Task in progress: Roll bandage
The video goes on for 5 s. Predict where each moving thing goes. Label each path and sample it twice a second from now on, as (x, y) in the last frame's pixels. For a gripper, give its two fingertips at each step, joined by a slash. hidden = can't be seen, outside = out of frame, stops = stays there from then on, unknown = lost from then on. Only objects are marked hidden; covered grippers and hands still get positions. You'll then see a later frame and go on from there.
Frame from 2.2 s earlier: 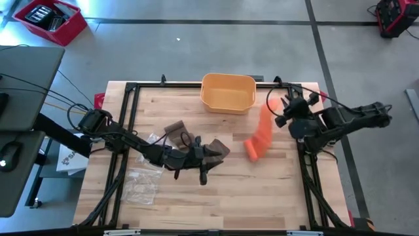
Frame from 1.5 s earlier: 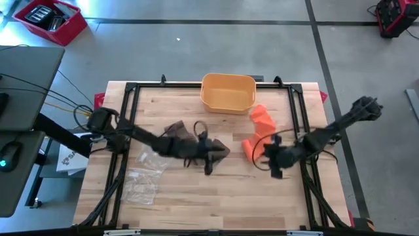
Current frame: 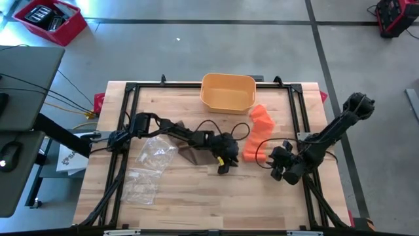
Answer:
orange bandage: (259, 134) (259, 134) (259, 134) (261, 134) (252, 141) (249, 159) (259, 175) (254, 161) (249, 153) (245, 153) (241, 152)
robot's left gripper: (238, 163)/(237, 167) (243, 159)/(243, 164) (247, 155)/(247, 161) (254, 161)/(254, 162) (249, 156)/(249, 157) (247, 160)/(247, 160) (251, 170)/(251, 171) (251, 147)/(251, 147) (247, 149)/(247, 150) (242, 147)/(242, 147) (238, 145)/(238, 145)
robot's right gripper: (266, 162)/(268, 157) (266, 162)/(269, 157) (265, 162)/(268, 157) (263, 166)/(266, 160) (274, 176)/(275, 170) (277, 174)/(277, 169) (277, 187)/(277, 181) (276, 182)/(276, 176) (270, 200)/(269, 194) (256, 198)/(252, 189) (250, 174)/(247, 168)

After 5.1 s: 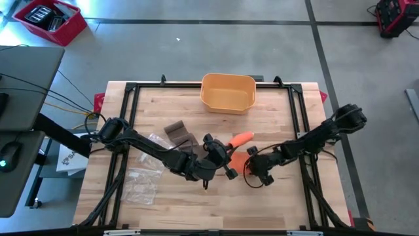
orange bandage: (240, 152) (240, 157) (238, 165) (241, 169) (244, 174) (247, 175) (246, 164) (246, 156) (244, 171) (240, 189) (242, 192)
robot's left gripper: (238, 145)/(238, 145) (232, 142)/(232, 143) (230, 147)/(230, 147) (225, 148)/(225, 148) (226, 149)/(226, 149) (228, 159)/(228, 159) (228, 166)/(228, 166) (228, 178)/(228, 178) (231, 202)/(231, 203) (233, 204)/(233, 204) (235, 198)/(235, 198)
robot's right gripper: (249, 172)/(246, 167) (256, 183)/(256, 182) (266, 197)/(266, 197) (266, 185)/(266, 185) (276, 208)/(276, 208) (278, 210)/(278, 210) (276, 160)/(276, 160) (265, 120)/(265, 120) (251, 133)/(251, 133) (245, 159)/(246, 156) (256, 164)/(256, 157)

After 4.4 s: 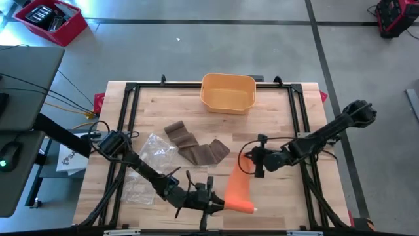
orange bandage: (240, 188) (242, 192) (244, 195) (239, 189) (229, 175) (226, 170) (229, 167) (233, 164) (240, 160) (247, 156) (248, 152)
robot's left gripper: (232, 206)/(232, 207) (235, 198)/(235, 198) (244, 206)/(244, 207) (238, 180)/(238, 181) (225, 155)/(225, 155) (223, 152)/(223, 153) (224, 153)/(224, 153) (225, 160)/(226, 161) (237, 168)/(237, 169) (240, 172)/(240, 173) (244, 153)/(244, 153)
robot's right gripper: (244, 155)/(244, 154) (253, 162)/(253, 154) (271, 184)/(269, 177) (278, 201)/(275, 194) (252, 201)/(249, 194) (237, 199)/(234, 194) (235, 195)/(235, 194) (250, 179)/(250, 179) (261, 122)/(261, 122) (255, 119)/(255, 119) (251, 139)/(251, 139)

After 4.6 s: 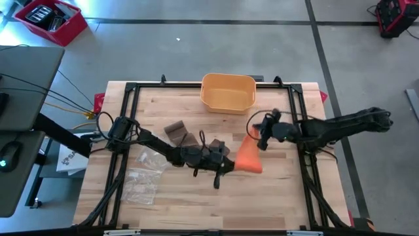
orange bandage: (249, 155) (247, 151) (246, 147) (245, 142) (246, 148) (249, 139) (252, 143) (243, 161) (233, 158) (229, 151) (229, 151)
robot's left gripper: (241, 168)/(241, 169) (244, 151)/(244, 151) (244, 146)/(244, 146) (242, 142)/(242, 143) (241, 148)/(241, 149) (244, 139)/(244, 140) (248, 143)/(248, 144) (239, 174)/(239, 175) (229, 149)/(229, 150) stops
robot's right gripper: (253, 126)/(253, 126) (251, 140)/(251, 140) (253, 149)/(255, 142) (261, 169)/(261, 163) (257, 172)/(255, 166) (248, 176)/(245, 169) (252, 167)/(249, 157) (269, 205)/(264, 193) (253, 200)/(249, 188) (234, 172)/(232, 161) (230, 164)/(229, 161)

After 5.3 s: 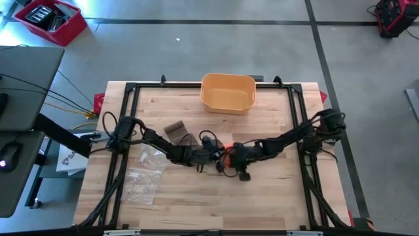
orange bandage: (229, 151) (238, 155) (247, 160) (250, 165) (246, 177) (237, 194) (230, 194) (232, 185) (231, 178) (233, 186) (235, 194)
robot's left gripper: (229, 149)/(229, 149) (231, 148)/(231, 148) (240, 164)/(240, 165) (243, 177)/(243, 178) (241, 185)/(241, 185) (231, 202)/(231, 203) (224, 200)/(224, 201) (226, 187)/(226, 187) (225, 180)/(226, 181) (231, 179)/(231, 179) (231, 192)/(231, 192)
robot's right gripper: (234, 170)/(234, 170) (249, 176)/(249, 176) (253, 150)/(253, 150) (248, 153)/(248, 153) (241, 164)/(241, 164) (231, 176)/(231, 175) (230, 186)/(231, 178) (244, 177)/(245, 168) (256, 193)/(255, 183) (252, 184)/(251, 174) (255, 187)/(254, 177)

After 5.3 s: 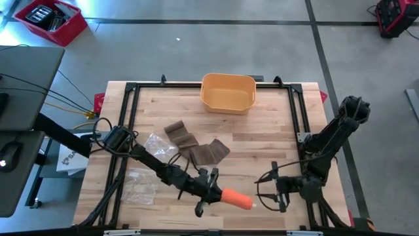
robot's right gripper: (256, 194)/(254, 184) (259, 203)/(256, 191) (257, 206)/(254, 199) (256, 206)/(256, 206) (252, 204)/(252, 204) (263, 207)/(263, 207) (258, 200)/(258, 200) (256, 197)/(256, 197) (252, 194)/(252, 194) (252, 196)/(252, 196) (254, 200)/(254, 200)

